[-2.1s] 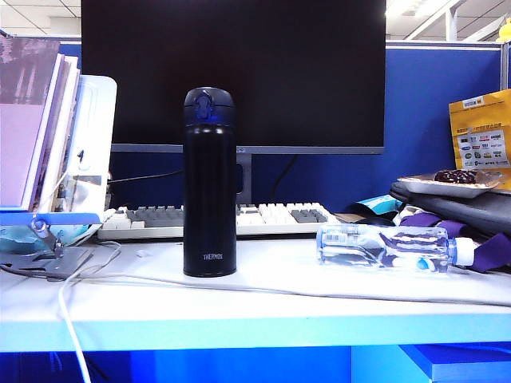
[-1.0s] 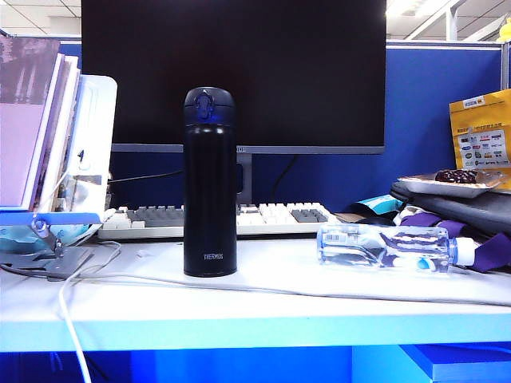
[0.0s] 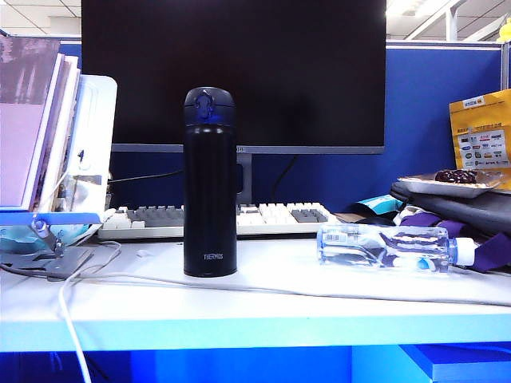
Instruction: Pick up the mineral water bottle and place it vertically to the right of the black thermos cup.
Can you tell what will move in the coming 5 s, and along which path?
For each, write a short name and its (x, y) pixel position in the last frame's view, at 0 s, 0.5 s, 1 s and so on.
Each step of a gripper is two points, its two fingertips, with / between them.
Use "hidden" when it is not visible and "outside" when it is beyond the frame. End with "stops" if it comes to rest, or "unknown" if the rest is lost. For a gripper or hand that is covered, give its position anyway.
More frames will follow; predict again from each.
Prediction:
clear mineral water bottle: (394, 247) (394, 247) (394, 247) (394, 247) (391, 247) (384, 246) (375, 245) (367, 242) (364, 232) (380, 137) hidden
robot's right gripper: outside (431, 60)/(460, 104) (428, 120)/(458, 173) (428, 153)/(461, 204) (428, 197)/(461, 247) (410, 201)/(426, 249) (407, 214)/(423, 262) (388, 226)/(404, 256) (379, 219)/(395, 237) (373, 121)/(392, 133) outside

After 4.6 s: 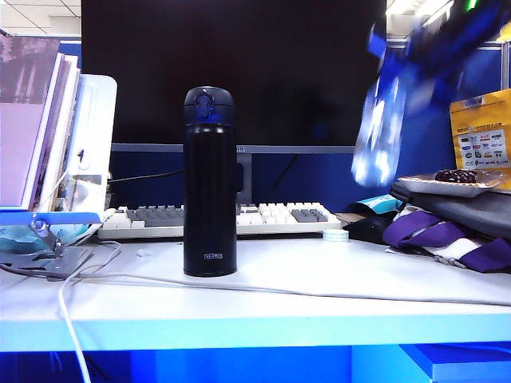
clear mineral water bottle: (382, 124) hidden hidden (368, 27) (334, 86) (308, 143) (286, 187) (274, 194) (262, 202) stops
robot's right gripper: (376, 99)/(395, 111) outside outside outside (319, 44)/(342, 50) (286, 118)/(308, 122) (276, 148)/(299, 151) (262, 164)/(285, 167) (249, 164)/(280, 170) (246, 164)/(281, 170) (247, 162)/(291, 165)

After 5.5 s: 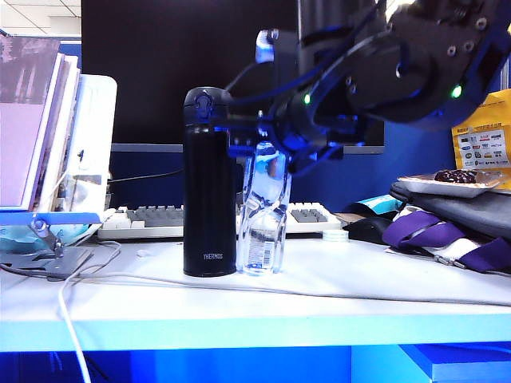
robot's right gripper: (249, 142)/(293, 145) (242, 119)/(286, 124) outside outside outside outside outside outside outside outside outside

